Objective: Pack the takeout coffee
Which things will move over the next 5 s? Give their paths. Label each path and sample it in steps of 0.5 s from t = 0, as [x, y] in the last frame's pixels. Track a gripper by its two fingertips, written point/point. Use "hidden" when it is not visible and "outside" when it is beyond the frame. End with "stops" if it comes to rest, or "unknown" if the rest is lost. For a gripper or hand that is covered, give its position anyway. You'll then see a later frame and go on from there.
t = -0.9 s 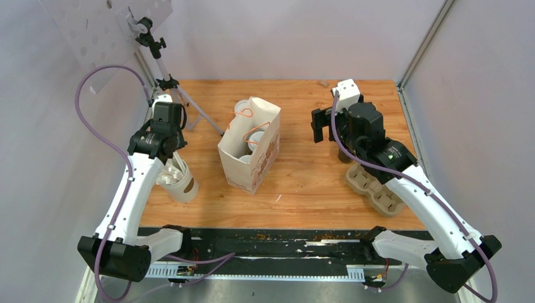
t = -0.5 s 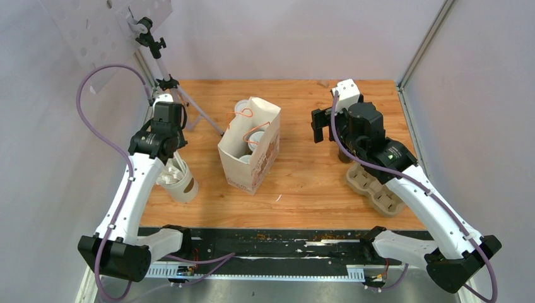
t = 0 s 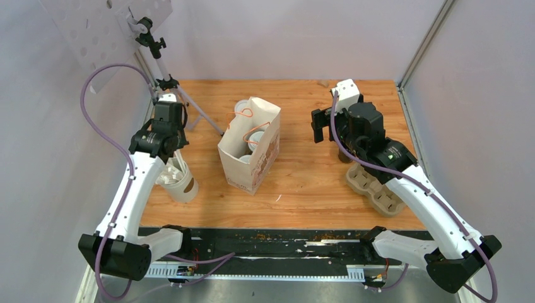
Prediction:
white wrapped straw: [181, 163] [179, 154] [190, 126] [209, 107] [228, 114] [243, 126] [239, 143] stops
robot's left gripper: [175, 140]/[175, 140] [171, 127]/[171, 127] [156, 102]/[156, 102] [193, 78]/[193, 78] [211, 85]/[211, 85] [236, 93]/[236, 93] [237, 84]/[247, 88] [213, 91]/[231, 95] [198, 124]/[223, 125] [184, 133]/[207, 132] [194, 133]/[215, 131]
robot's right gripper: [313, 123]/[340, 114] [313, 123]/[340, 113] [310, 119]/[337, 109] [309, 113]/[337, 103] [312, 113]/[341, 103] [318, 117]/[347, 106] [322, 117]/[352, 107] [318, 118]/[347, 107] [311, 124]/[338, 113] [308, 126]/[335, 117] [323, 138]/[349, 130]

